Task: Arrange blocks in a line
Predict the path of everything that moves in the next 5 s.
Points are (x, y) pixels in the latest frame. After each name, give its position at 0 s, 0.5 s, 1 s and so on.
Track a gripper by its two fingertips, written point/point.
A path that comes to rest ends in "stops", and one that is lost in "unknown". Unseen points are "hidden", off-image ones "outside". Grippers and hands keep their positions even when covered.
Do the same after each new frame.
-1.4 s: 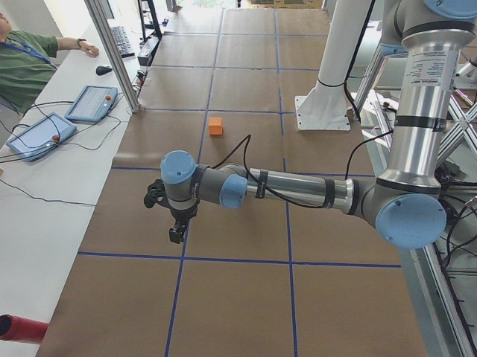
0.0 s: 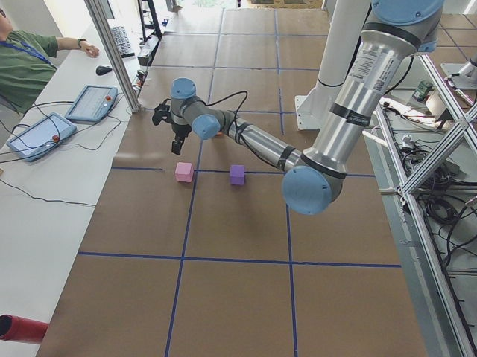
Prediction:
orange cube: (215, 126) (215, 126) (214, 128) (213, 131) (212, 136) (212, 167) (212, 171) (212, 173) (212, 173) hidden (212, 173)
black robot gripper: (175, 154)/(178, 152) (194, 133)/(197, 131) (202, 133)/(204, 129) (207, 136)/(209, 130) (212, 141)/(214, 134) (211, 172)/(214, 164) (209, 176)/(212, 167) (208, 178)/(210, 169) (191, 194)/(198, 182) (173, 237)/(191, 216) (180, 267)/(191, 255)

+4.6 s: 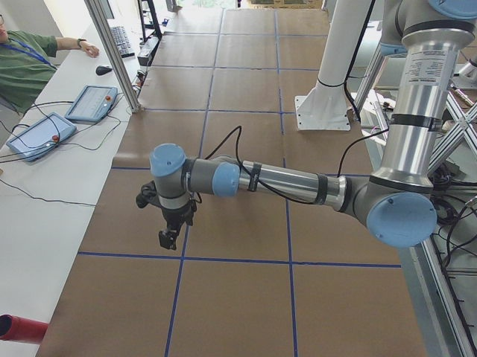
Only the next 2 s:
black robot gripper: (168, 248)/(189, 225) (184, 273)/(191, 266) (185, 274)/(190, 270) (184, 272)/(189, 268) (184, 271)/(189, 266)

